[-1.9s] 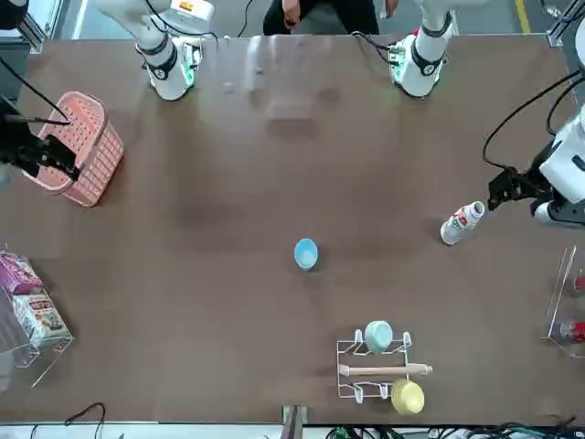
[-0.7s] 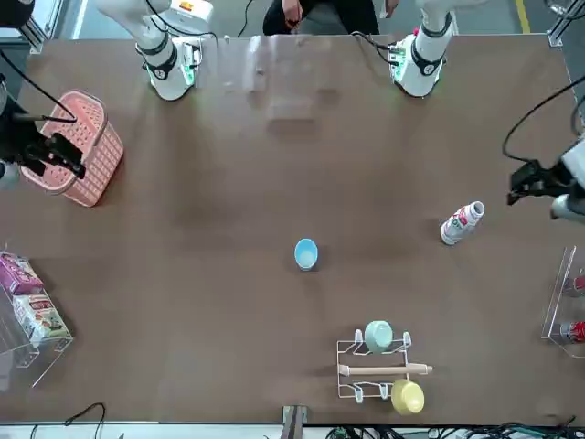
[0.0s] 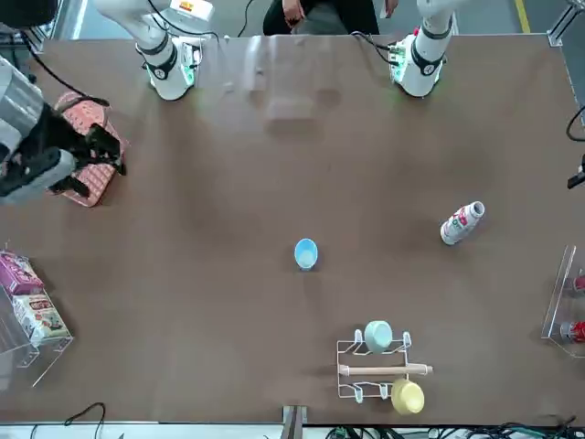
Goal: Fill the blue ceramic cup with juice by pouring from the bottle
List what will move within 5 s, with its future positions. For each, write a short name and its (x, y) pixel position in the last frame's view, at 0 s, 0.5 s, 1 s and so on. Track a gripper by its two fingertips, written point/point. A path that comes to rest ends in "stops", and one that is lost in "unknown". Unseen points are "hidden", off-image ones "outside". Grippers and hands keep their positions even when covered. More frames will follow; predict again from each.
left gripper: (124, 173)/(88, 195) (193, 230)/(169, 270) (222, 241)/(205, 279) (251, 251)/(241, 289) (273, 240)/(265, 275) (282, 238)/(276, 273) (289, 243)/(283, 277) (294, 244)/(289, 279) (296, 245)/(291, 279) stops
right gripper: (569, 187)/(583, 207) (557, 186)/(576, 227) (534, 186)/(546, 227) (512, 187)/(516, 227) (491, 200)/(494, 237) (478, 205)/(478, 242) (473, 208)/(471, 244) (468, 209)/(466, 243) (463, 209)/(461, 241) (457, 210)/(456, 238) (453, 216)/(452, 242)

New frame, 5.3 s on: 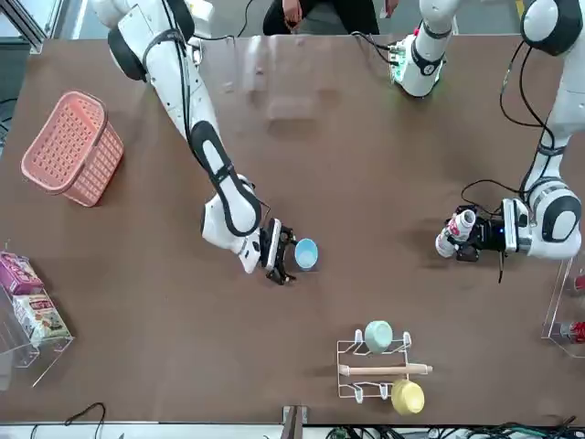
white juice bottle with pink label: (455, 233) (450, 239) (439, 250) (418, 259) (397, 264) (383, 266) (369, 266) (355, 262) (349, 258) stops
right gripper: (451, 222)/(452, 247) (444, 227)/(445, 252) (433, 237)/(435, 263) (414, 246)/(416, 272) (392, 250)/(396, 277) (378, 252)/(383, 280) (364, 252)/(369, 280) (348, 248)/(353, 276) (340, 244)/(345, 272) (335, 242)/(340, 270) (334, 242)/(339, 270)

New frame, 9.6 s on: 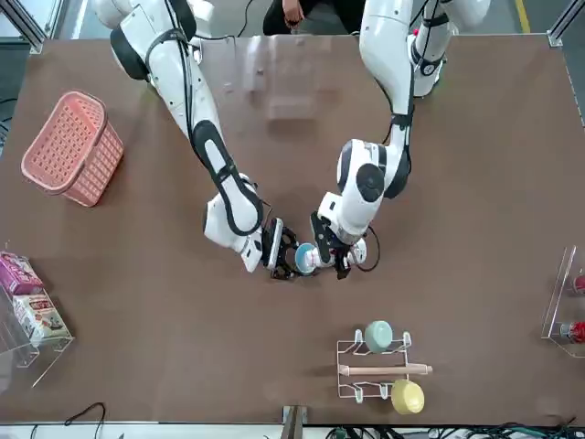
white juice bottle with pink label: (337, 254) (355, 258) (373, 262) (409, 258) (443, 245) (456, 230) (457, 220) stops
left gripper: (308, 251)/(303, 274) (306, 249)/(301, 277) (304, 247)/(299, 279) (303, 246)/(298, 280) (303, 246)/(297, 280) (302, 246)/(297, 281) (300, 247)/(295, 282) (297, 249)/(290, 284) (278, 256)/(270, 291) (254, 263)/(244, 299) (234, 270)/(219, 305)
right gripper: (324, 245)/(333, 268) (346, 246)/(354, 272) (368, 248)/(375, 275) (406, 245)/(411, 273) (439, 231)/(442, 260) (450, 218)/(452, 244) (452, 210)/(454, 234) (453, 207)/(454, 231) (452, 207)/(454, 232) stops

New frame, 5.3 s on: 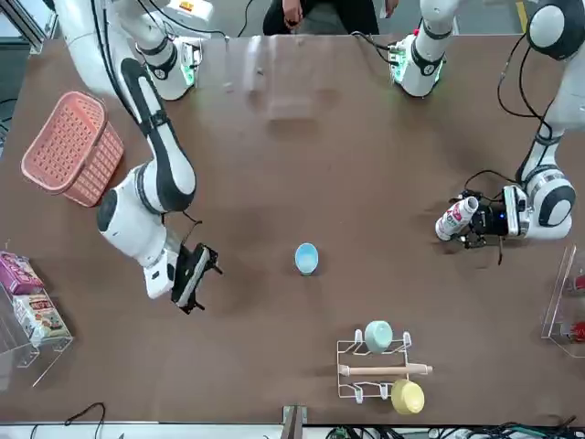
left gripper: (222, 273)/(204, 309) (220, 284)/(193, 309) (196, 271)/(194, 278) (155, 253)/(153, 261) (115, 236)/(113, 244) (74, 219)/(72, 227) (67, 188)/(66, 196) (65, 176)/(64, 184) (70, 174)/(68, 182) stops
right gripper: (450, 201)/(451, 237) (461, 198)/(463, 233) (477, 202)/(479, 239) (475, 205)/(481, 245) (472, 208)/(484, 252) (470, 211)/(486, 258) (469, 213)/(480, 234) (477, 213)/(480, 221) (487, 214)/(489, 223) (488, 215)/(491, 223) (481, 215)/(484, 223)

